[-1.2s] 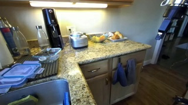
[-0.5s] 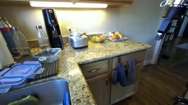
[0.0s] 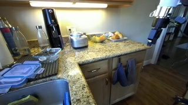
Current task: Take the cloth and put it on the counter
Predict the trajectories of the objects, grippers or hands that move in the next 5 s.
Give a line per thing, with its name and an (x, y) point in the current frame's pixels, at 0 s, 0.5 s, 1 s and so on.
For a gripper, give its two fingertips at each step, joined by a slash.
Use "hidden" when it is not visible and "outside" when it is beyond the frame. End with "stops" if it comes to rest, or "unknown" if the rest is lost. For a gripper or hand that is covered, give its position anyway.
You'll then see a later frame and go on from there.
gripper: (153, 44)/(149, 46) (143, 51)/(138, 52) (141, 53)/(135, 55) (139, 57)/(134, 59) (135, 65)/(130, 67) (133, 66)/(128, 68) (131, 68)/(125, 70) (128, 70)/(122, 71) (125, 70)/(121, 71) (122, 70)/(121, 71) (123, 71)/(122, 71)

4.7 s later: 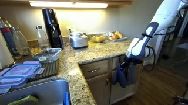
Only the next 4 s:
blue oven mitt: (122, 76) (123, 76) (124, 76) (124, 70) (124, 60) (121, 51) (118, 47) (115, 47) (115, 48)
gripper: (122, 70)/(122, 71) (124, 70)/(123, 70) (125, 69)/(124, 69) (126, 61)/(125, 61) (126, 49)/(126, 49) (123, 41)/(122, 41) (117, 42)/(116, 42) (113, 42)/(112, 42) (115, 40)/(111, 41)

